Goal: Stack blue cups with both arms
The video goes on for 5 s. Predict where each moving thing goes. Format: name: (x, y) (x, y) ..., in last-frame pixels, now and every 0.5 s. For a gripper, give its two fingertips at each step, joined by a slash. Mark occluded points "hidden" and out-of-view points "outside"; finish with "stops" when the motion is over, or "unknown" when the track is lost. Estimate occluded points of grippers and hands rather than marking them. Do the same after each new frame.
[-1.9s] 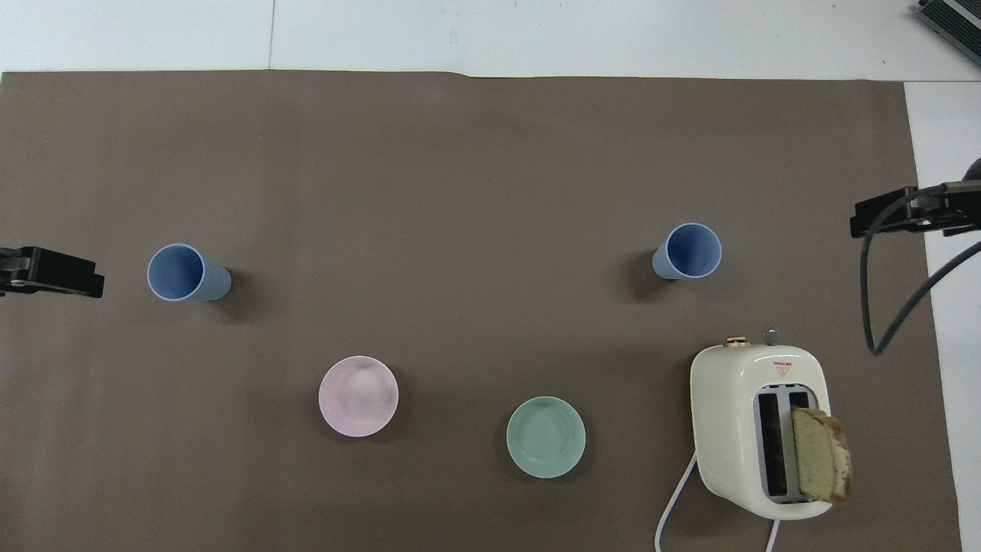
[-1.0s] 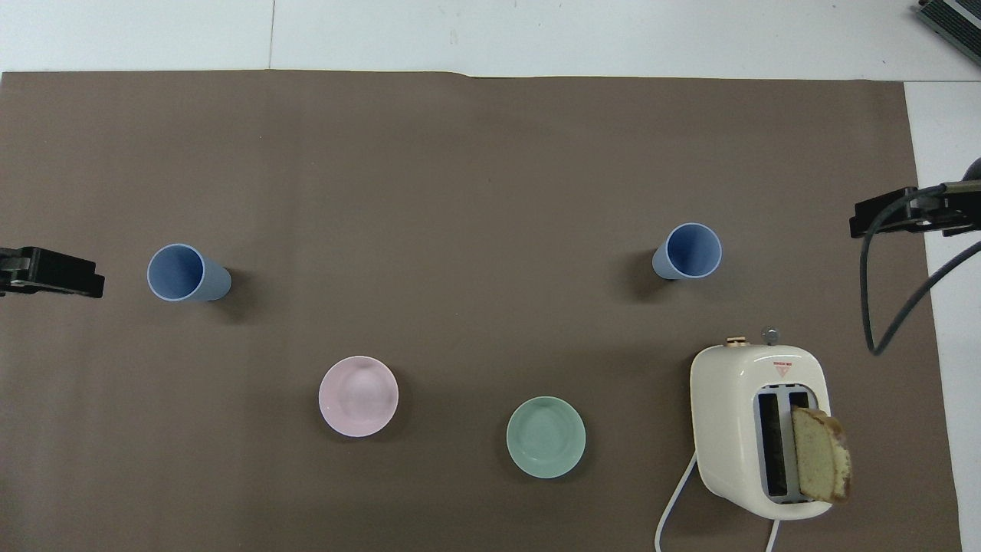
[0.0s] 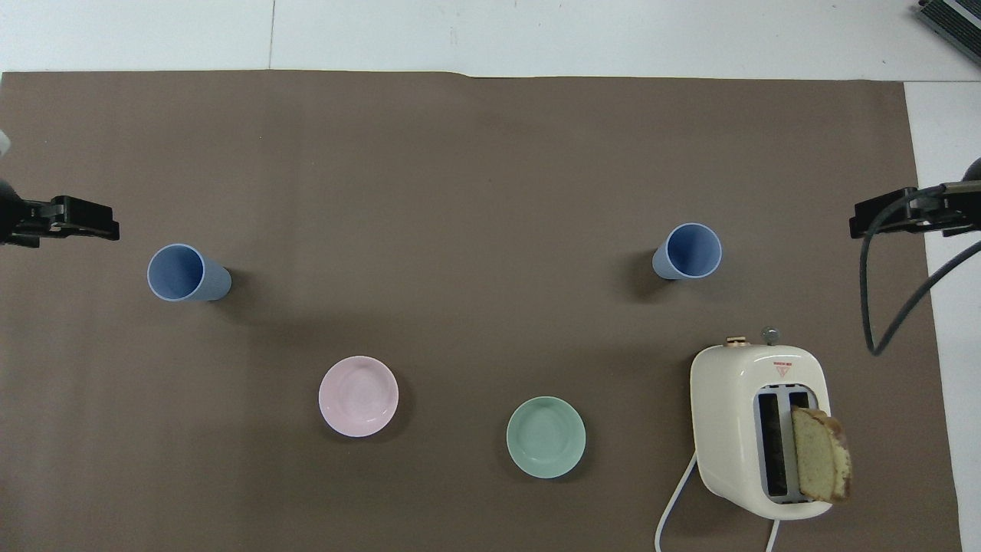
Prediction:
blue cup: (189, 273) (189, 273) (189, 273) (189, 273) (183, 248) (255, 216) (400, 238) (429, 248) (454, 257) (460, 262) (460, 262)
robot's left gripper: (107, 230)/(35, 239) (144, 246)/(83, 257) (179, 263)/(124, 279) (175, 271)/(142, 281) (155, 257)/(152, 257) (210, 223)/(207, 224) (371, 245)/(368, 247) (413, 254)/(410, 255) (428, 261)/(426, 262) (439, 262)/(426, 267) (391, 230)/(333, 248)

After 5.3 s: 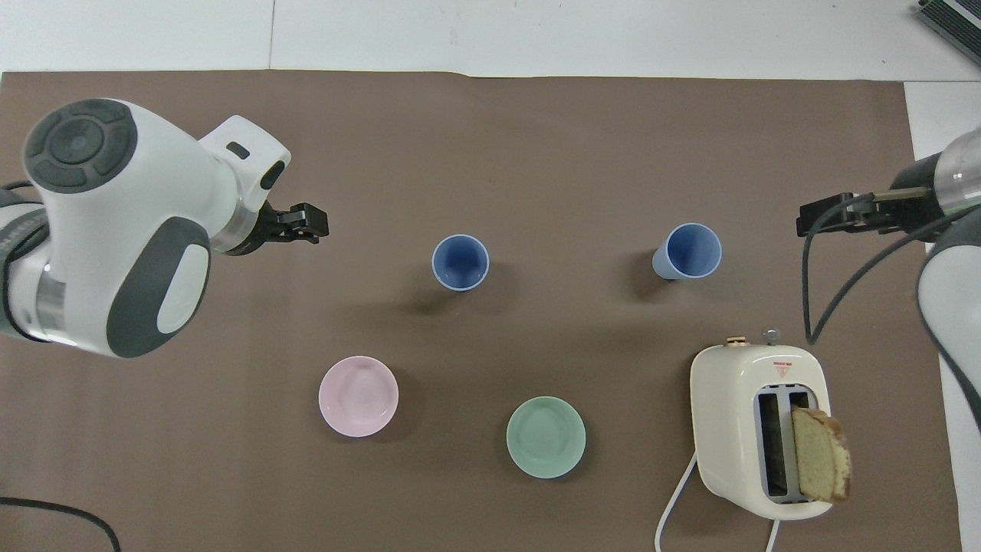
blue cup: (687, 251) (687, 251) (687, 251) (687, 251) (685, 249) (665, 236) (600, 223) (511, 242) (481, 254) (464, 258) (461, 259)
robot's left gripper: (317, 231)/(252, 243) (222, 252)/(151, 252) (167, 271)/(90, 266) (104, 285)/(18, 276) (72, 284)/outside (75, 291)/outside stops
robot's right gripper: (882, 224)/(805, 227) (762, 239)/(702, 245) (750, 252)/(694, 257) (739, 250)/(688, 256) (714, 252)/(704, 254) (690, 234)/(688, 234) (622, 227)/(618, 227) (541, 247)/(538, 247) (505, 262)/(502, 262) (495, 260)/(491, 260) (493, 262)/(490, 262)

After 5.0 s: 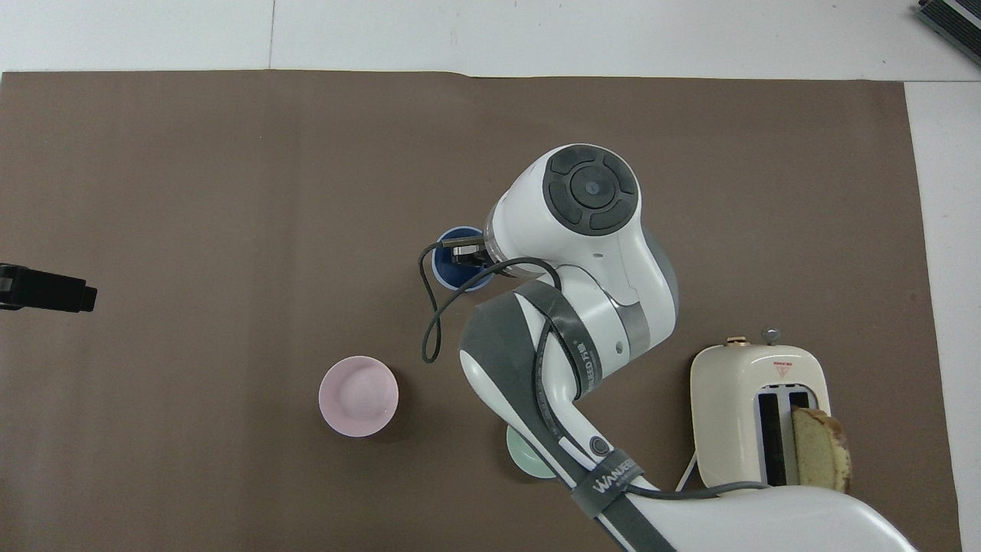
robot's right gripper: (493, 262)/(490, 262) (493, 261)/(490, 261) (493, 262)/(490, 262) (501, 262)/(483, 263) (513, 259)/(474, 260) (605, 230)/(538, 227) (719, 212)/(645, 210) (778, 204)/(697, 203) (907, 206)/(820, 201) (961, 205)/(872, 206) (965, 207)/(874, 209)

